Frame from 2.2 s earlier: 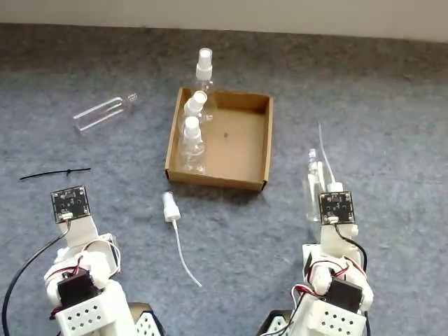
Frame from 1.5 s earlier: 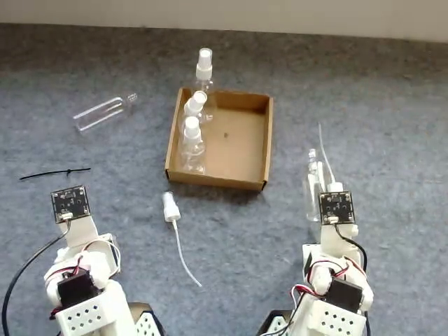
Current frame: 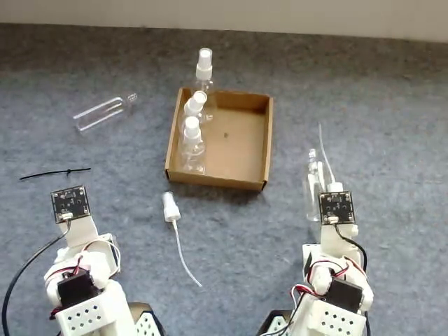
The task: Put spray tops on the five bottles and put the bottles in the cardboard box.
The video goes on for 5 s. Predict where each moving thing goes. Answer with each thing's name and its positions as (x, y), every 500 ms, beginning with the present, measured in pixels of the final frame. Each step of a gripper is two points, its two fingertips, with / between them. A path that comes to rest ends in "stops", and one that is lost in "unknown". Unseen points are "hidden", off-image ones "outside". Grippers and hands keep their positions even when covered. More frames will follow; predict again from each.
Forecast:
right gripper: (318, 249)/(326, 249) (318, 249)/(326, 249) (318, 249)/(326, 249) (318, 249)/(326, 249) (318, 249)/(326, 249) (320, 239)/(328, 239) (326, 210)/(338, 211) (330, 173)/(352, 173) (300, 190)/(336, 183) (300, 192)/(341, 184) (322, 183)/(361, 181)

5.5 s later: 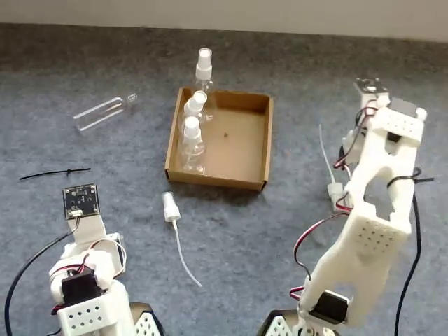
white spray top with tube: (331, 173) (307, 181) (296, 185) (294, 186) stops
clear plastic bottle: (367, 188) (352, 187) (347, 187) (349, 187) (350, 186) (351, 186) (340, 181) (335, 181) (333, 182) (331, 183) (328, 182)
left gripper: (96, 244)/(103, 242) (96, 244)/(103, 242) (95, 236)/(102, 235) (93, 222)/(101, 222) (92, 209)/(99, 209) (91, 204)/(99, 204) (91, 203)/(99, 204) (91, 202)/(99, 203) (91, 202)/(99, 203) (100, 203)/(109, 204) (121, 205)/(136, 207)
right gripper: (343, 175)/(382, 178) (318, 186)/(353, 180) (312, 189)/(346, 180) (318, 188)/(352, 179) (324, 187)/(359, 177) (327, 188)/(361, 176) (320, 168)/(348, 155) (315, 173)/(343, 162) (314, 177)/(341, 167) (311, 177)/(339, 168) (306, 171)/(335, 161)

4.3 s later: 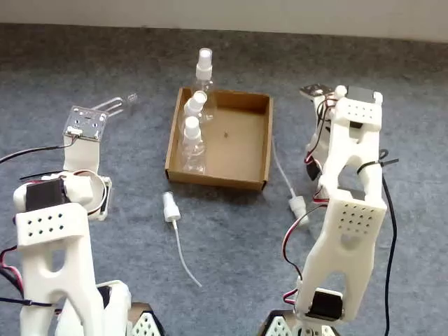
white spray top with tube: (178, 232) (178, 232) (178, 232) (174, 235) (167, 240) (161, 232) (160, 172) (158, 113) (216, 104) (239, 100) (247, 98)
clear plastic bottle: (333, 183) (329, 182) (326, 181) (319, 183) (309, 188) (296, 192) (273, 191) (249, 191) stops
left gripper: (91, 202)/(99, 203) (113, 204)/(126, 206) (134, 206)/(152, 209) (148, 209)/(166, 212) (158, 213)/(172, 216) (163, 202)/(175, 204) (151, 132)/(173, 135) (140, 63)/(171, 65) (206, 54)/(236, 59) (236, 50)/(263, 56) (247, 48)/(272, 54)
right gripper: (313, 180)/(340, 170) (308, 173)/(336, 164) (302, 167)/(333, 157) (296, 167)/(327, 157) (290, 172)/(320, 162) (279, 177)/(309, 165) (254, 181)/(285, 165) (230, 184)/(261, 165) (226, 186)/(258, 165) stops

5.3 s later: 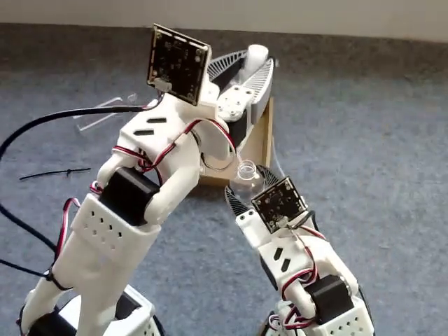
white spray top with tube: (248, 101) (247, 124) (246, 148) (246, 166) (247, 167) (247, 166) (258, 137) (264, 97) (254, 67) (250, 64) (252, 58)
clear plastic bottle: (247, 191) (247, 191) (247, 191) (247, 191) (247, 191) (247, 191) (254, 166) (256, 128) (246, 95) (243, 89) (245, 85)
left gripper: (248, 51)/(272, 58) (242, 79)/(267, 87) (236, 107)/(262, 117) (228, 120)/(255, 131) (224, 113)/(248, 123) (200, 121)/(229, 129) (140, 134)/(162, 137) (101, 149)/(110, 148) (109, 157)/(117, 156) stops
right gripper: (227, 186)/(258, 165) (227, 186)/(259, 165) (226, 186)/(259, 165) (226, 186)/(259, 165) (227, 186)/(259, 166) (227, 185)/(260, 165) (236, 156)/(268, 141) (242, 114)/(272, 104) (233, 81)/(261, 75) (230, 77)/(257, 70) (231, 71)/(258, 64)

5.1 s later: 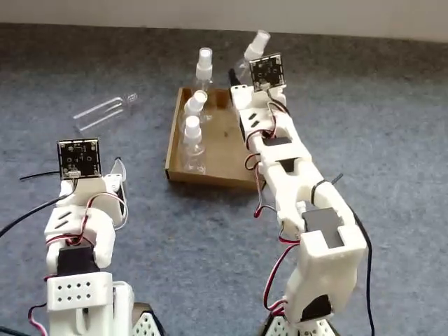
white spray top with tube: (252, 57) (250, 63) (249, 68) (250, 70) (253, 76) (257, 78) stops
clear plastic bottle: (245, 84) (245, 89) (246, 94) (246, 96) (247, 101) stops
right gripper: (232, 69)/(258, 63) (232, 75)/(258, 69) (232, 81)/(258, 74) (233, 84)/(260, 77) (236, 88)/(263, 80) (239, 90)/(276, 79) (239, 90)/(279, 78) (240, 90)/(285, 78) (240, 90)/(292, 78) (240, 89)/(295, 79) (240, 89)/(302, 79)

